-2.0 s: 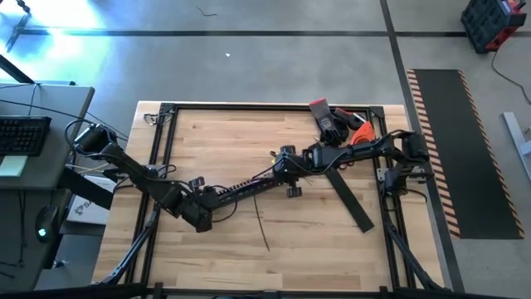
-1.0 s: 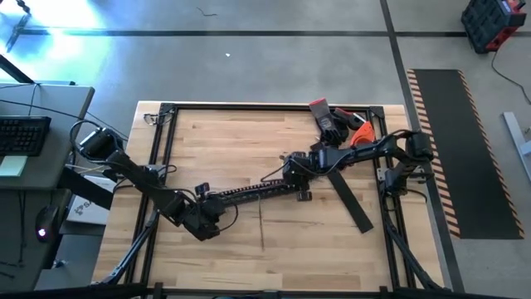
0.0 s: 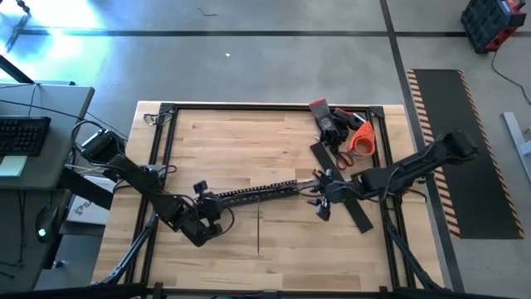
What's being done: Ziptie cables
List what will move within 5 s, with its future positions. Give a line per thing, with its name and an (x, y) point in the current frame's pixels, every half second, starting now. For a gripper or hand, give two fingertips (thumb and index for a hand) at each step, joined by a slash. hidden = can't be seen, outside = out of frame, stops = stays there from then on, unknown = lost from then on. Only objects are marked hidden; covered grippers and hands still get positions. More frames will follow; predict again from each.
flat black duct cover: (342, 187) (342, 187) (342, 187) (342, 185) (336, 189) (317, 174) (270, 189) (261, 192) (252, 194) (246, 196) (246, 196)
robot's left gripper: (225, 199)/(227, 205) (224, 197)/(226, 203) (224, 198)/(226, 204) (224, 199)/(226, 205) (227, 204)/(228, 208) (220, 196)/(220, 196) (213, 188)/(213, 188) (201, 198)/(201, 198) (200, 204)/(200, 204) (203, 203)/(203, 203) (204, 204)/(204, 204)
robot's right gripper: (307, 202)/(310, 193) (322, 184)/(333, 169) (328, 183)/(340, 172) (332, 182)/(339, 175) (324, 187)/(330, 179) (306, 175)/(311, 164) (265, 193)/(265, 181) (237, 200)/(235, 189) stops

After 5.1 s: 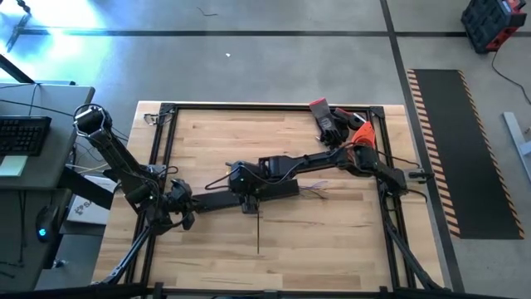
robot's left gripper: (205, 204)/(205, 204) (206, 203)/(206, 203) (207, 204)/(207, 204) (209, 202)/(209, 202) (220, 202)/(220, 202) (222, 201)/(222, 201) stops
robot's right gripper: (235, 201)/(234, 190) (237, 203)/(236, 192) (238, 204)/(237, 193) (238, 205)/(237, 195) (238, 205)/(237, 194) (239, 205)/(238, 194) (245, 200)/(243, 181) (271, 196)/(274, 179) (286, 195)/(288, 190) (270, 191)/(270, 190) (275, 191)/(275, 191)

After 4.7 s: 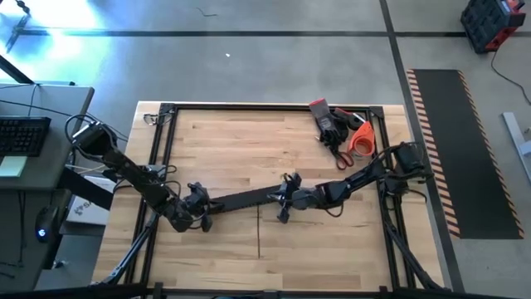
black slotted cable duct: (250, 199) (252, 197) (256, 193) (263, 180) (266, 177) stops
flat black duct cover: (250, 199) (252, 196) (256, 192) (263, 179) (266, 175) stops
black zip tie: (258, 228) (267, 222) (267, 219) (259, 209) (266, 205) (272, 203) stops
robot's left gripper: (222, 204)/(222, 204) (220, 206)/(220, 206) (218, 203)/(218, 203) (218, 176)/(218, 176) (224, 169)/(224, 169) (204, 157)/(204, 157) (207, 161)/(207, 161) (207, 160)/(207, 160) (212, 173)/(212, 173) stops
robot's right gripper: (272, 197)/(273, 197) (277, 186)/(277, 186) (284, 186)/(284, 186) (285, 178)/(285, 178) (289, 168)/(289, 168) (320, 165)/(320, 165) (328, 166)/(328, 166) (328, 169)/(328, 169) (328, 173)/(328, 173) (328, 174)/(328, 174) (329, 179)/(329, 179)

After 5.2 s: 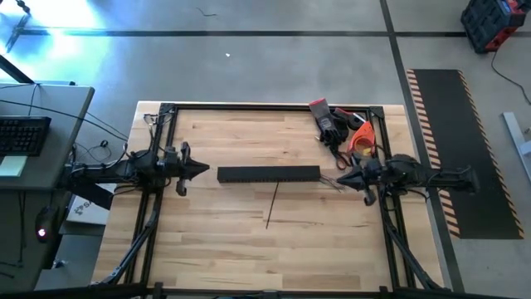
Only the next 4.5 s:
human hand: outside outside outside outside outside outside outside (1, 245)/(14, 231) (13, 237)/(27, 222) (27, 228)/(43, 210)
robot's right gripper: (335, 181)/(335, 181) (337, 181)/(337, 181) (334, 170)/(334, 170) stops

